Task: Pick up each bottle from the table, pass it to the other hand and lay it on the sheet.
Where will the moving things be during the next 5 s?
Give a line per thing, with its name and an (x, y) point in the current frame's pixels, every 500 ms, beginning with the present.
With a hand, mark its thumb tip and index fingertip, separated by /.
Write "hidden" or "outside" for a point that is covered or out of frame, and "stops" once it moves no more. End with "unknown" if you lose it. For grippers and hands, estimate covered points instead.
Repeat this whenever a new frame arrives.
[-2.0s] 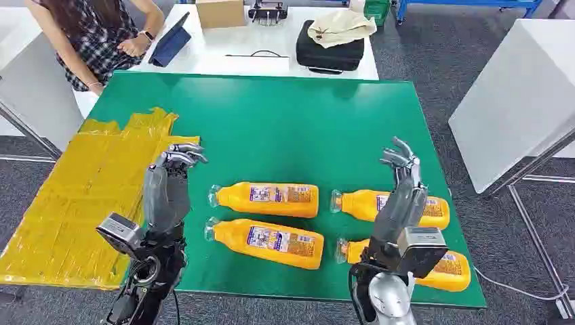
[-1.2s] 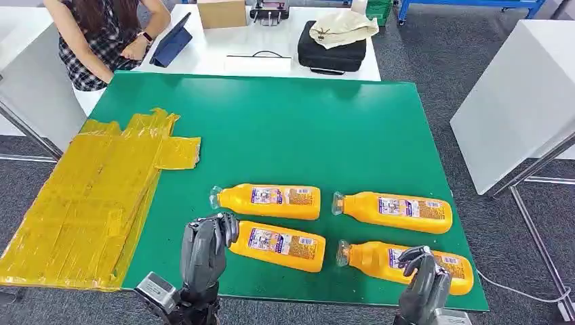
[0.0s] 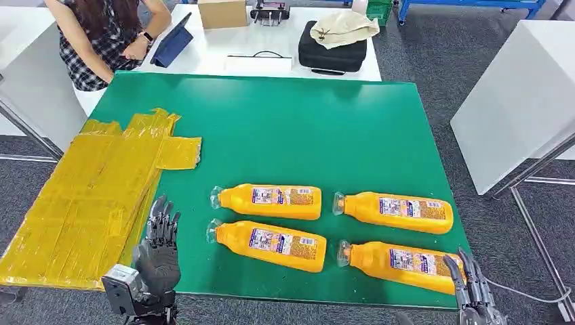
orange detergent bottle: (409, 267) (409, 267) (409, 267) (409, 267) (409, 267) (409, 267) (406, 266) (395, 261) (391, 255) (392, 245) (415, 220)
right robot hand: (431, 324)/(446, 257) (476, 324)/(491, 265) (469, 322)/(488, 257) (433, 316)/(445, 251) (421, 314)/(433, 256) (437, 310)/(451, 254) (431, 303)/(447, 252) (407, 284)/(424, 239) (401, 274)/(416, 238) (399, 263)/(416, 234) (416, 247)/(443, 214)
human hand on the right: (126, 47)/(120, 54) (126, 47)/(120, 54) (126, 47)/(120, 54) (126, 47)/(120, 54) (126, 47)/(120, 54) (126, 47)/(120, 54) (126, 47)/(120, 54) (126, 48)/(121, 55) (127, 54)/(121, 61) stops

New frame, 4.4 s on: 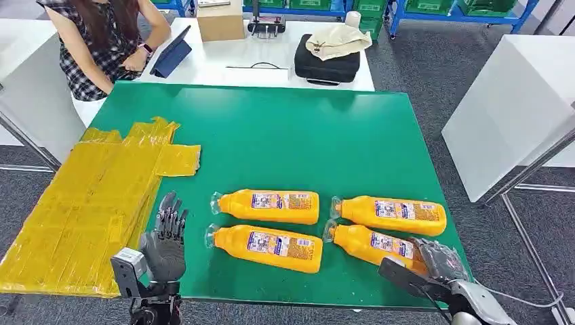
orange detergent bottle: (387, 250) (410, 225) (433, 199) (381, 162) (276, 150) (229, 164) (214, 179) (193, 202) (183, 207) (177, 215) (182, 217)
left robot hand: (148, 233)/(170, 192) (144, 235)/(161, 193) (139, 236)/(152, 194) (155, 229)/(159, 184) (214, 201)/(198, 157) (221, 198)/(199, 164) (217, 203)/(193, 172) (202, 205)/(177, 164) (201, 206)/(170, 162) (198, 217)/(172, 180) (201, 217)/(180, 180)
right robot hand: (395, 266)/(411, 238) (412, 250)/(438, 218) (429, 234)/(464, 198) (381, 206)/(412, 166) (290, 196)/(309, 158) (253, 202)/(267, 165) (229, 212)/(249, 178) (212, 232)/(229, 191) (214, 241)/(217, 193) (212, 248)/(212, 199) (214, 254)/(217, 198)

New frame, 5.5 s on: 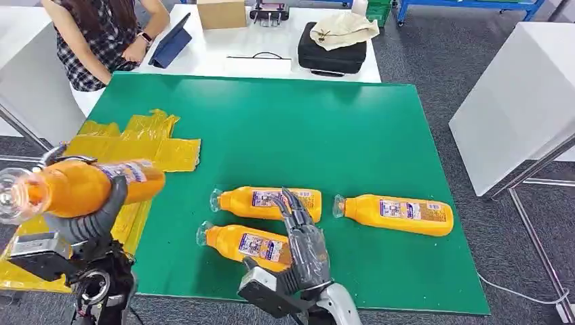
orange detergent bottle: (86, 187) (111, 192) (136, 197) (149, 184) (150, 157) (150, 157) (144, 109) (137, 46) (151, 7) (178, 8) (178, 10)
orange detergent bottle: (259, 249) (258, 249) (257, 249) (258, 248) (255, 241) (247, 248) (246, 249) (246, 248) (244, 247) (242, 241) (243, 236)
left robot hand: (120, 178)/(59, 147) (141, 190)/(105, 159) (162, 203)/(151, 170) (176, 196)/(164, 155) (187, 176)/(165, 134) (194, 164)/(172, 125) (185, 160)/(163, 120) (173, 156)/(148, 116) (170, 150)/(143, 109) (177, 141)/(152, 100) (179, 137)/(154, 96)
right robot hand: (247, 261)/(275, 198) (255, 274)/(278, 211) (263, 286)/(281, 224) (267, 290)/(286, 236) (262, 280)/(285, 232) (248, 271)/(271, 223) (244, 272)/(266, 222) (243, 275)/(264, 224) (240, 271)/(263, 223) (236, 259)/(263, 222) (235, 252)/(261, 224)
human hand on the left: (114, 79)/(113, 88) (114, 79)/(113, 88) (114, 79)/(113, 88) (100, 95)/(98, 105) (89, 103)/(75, 119) (119, 138)/(113, 154) (123, 106)/(123, 119) (119, 55)/(121, 66) (113, 41)/(116, 52) (109, 72)/(111, 84) (115, 71)/(118, 81)
human hand on the right: (127, 48)/(121, 56) (127, 48)/(121, 56) (127, 48)/(121, 56) (127, 48)/(121, 56) (145, 40)/(154, 43) (151, 38)/(163, 39) (141, 28)/(153, 31) (129, 16)/(142, 19) (140, 10)/(154, 12) (153, 14)/(166, 18) (124, 31)/(129, 42)

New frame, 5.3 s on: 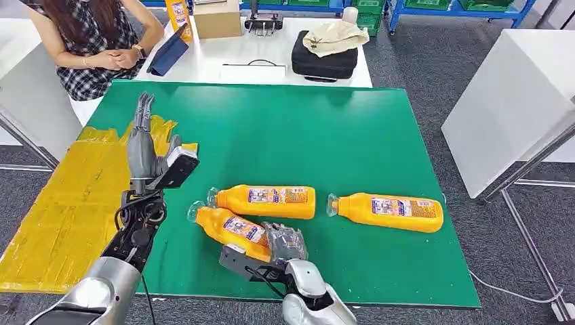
orange detergent bottle: (243, 236) (243, 236) (259, 240) (268, 230) (365, 152) (366, 131) (296, 135) (232, 144) (204, 156) (181, 172) (170, 177)
left robot hand: (177, 136)/(153, 95) (178, 126)/(155, 84) (124, 113)/(107, 90) (97, 103)/(73, 84) (176, 126)/(169, 91) (221, 143)/(227, 98) (234, 153)/(236, 110) (229, 162)/(230, 118) (217, 170)/(219, 126) (200, 178)/(203, 143) (191, 182)/(191, 151)
right robot hand: (235, 251)/(261, 224) (237, 249)/(262, 224) (277, 267)/(290, 242) (284, 283)/(303, 227) (353, 219)/(402, 170) (359, 196)/(401, 151) (302, 189)/(334, 145) (243, 189)/(272, 147) (212, 196)/(240, 156) (192, 210)/(222, 173) (184, 217)/(213, 175)
human hand on the right: (118, 51)/(113, 61) (119, 52)/(114, 62) (116, 45)/(110, 52) (118, 43)/(112, 50) stops

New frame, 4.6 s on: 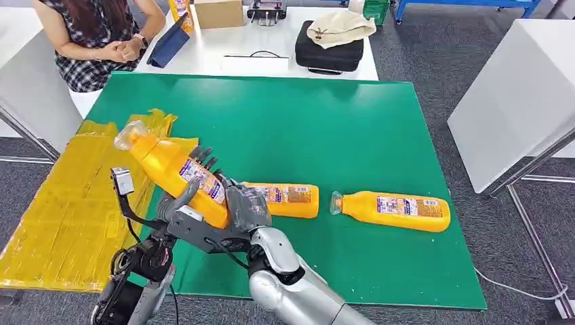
orange detergent bottle: (177, 176) (168, 177) (145, 125) (148, 149) (153, 163) (159, 164) (159, 168) (159, 172) (125, 149) (111, 79) (151, 40)
left robot hand: (197, 180)/(199, 147) (190, 182)/(189, 152) (172, 137)/(120, 102) (171, 161)/(146, 127) (174, 175)/(159, 138) (175, 171)/(149, 125) (154, 154)/(128, 92) (133, 136)/(107, 60) (133, 122)/(108, 41) (140, 110)/(117, 32) (143, 95)/(132, 46)
right robot hand: (189, 214)/(218, 176) (183, 217)/(212, 174) (249, 201)/(276, 157) (264, 197)/(290, 155) (273, 195)/(299, 160) (272, 197)/(299, 170) (261, 199)/(289, 172) (250, 202)/(280, 175) (251, 211)/(282, 184) (259, 218)/(289, 190) (263, 211)/(295, 191)
human hand on the left: (120, 42)/(130, 55) (120, 42)/(130, 55) (123, 42)/(133, 55) (123, 42)/(132, 55) (122, 42)/(132, 55) (122, 51)/(131, 64) (122, 93)/(124, 107) (121, 135)/(118, 151) (96, 131)/(87, 144) (96, 76)/(95, 96) (157, 58)/(166, 71)
human hand on the right: (119, 42)/(114, 49) (119, 42)/(114, 49) (122, 42)/(117, 49) (122, 42)/(116, 49) (121, 42)/(116, 49) (122, 42)/(117, 50) (126, 44)/(122, 51) (130, 45)/(127, 53) (126, 43)/(121, 49) (126, 49)/(119, 57) (135, 45)/(137, 54)

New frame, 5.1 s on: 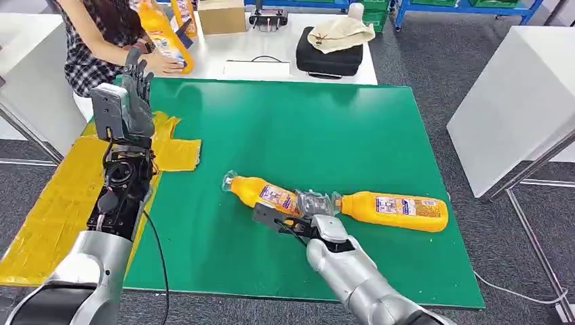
orange detergent bottle: (162, 34) (198, 34) stops
orange detergent bottle: (276, 199) (274, 140) (258, 129) (243, 133) (237, 132) (218, 140) (192, 154) (187, 161) (180, 160) (128, 146) (146, 161)
left robot hand: (144, 92)/(135, 49) (159, 102)/(178, 77) (219, 135)/(219, 102) (230, 155)/(220, 117) (228, 156)/(217, 118) (222, 156)/(212, 116) (213, 158)/(205, 115) (206, 162)/(203, 128) (203, 163)/(195, 131) (163, 147)/(97, 131) (164, 180)/(166, 138)
right robot hand: (264, 209)/(296, 191) (281, 175)/(307, 148) (268, 172)/(293, 135) (251, 168)/(278, 137) (241, 165)/(272, 138) (221, 172)/(254, 145) (195, 187)/(230, 156) (190, 196)/(220, 155) (190, 207)/(216, 154) (255, 176)/(290, 125) (360, 172)/(389, 124)
human hand on the left: (172, 57)/(183, 67) (197, 57)/(204, 67) (152, 66)/(151, 81) (92, 85)/(81, 101) (100, 89)/(93, 102) (103, 91)/(99, 102) stops
human hand on the right: (137, 44)/(141, 53) (125, 41)/(119, 48) (120, 41)/(115, 48) stops

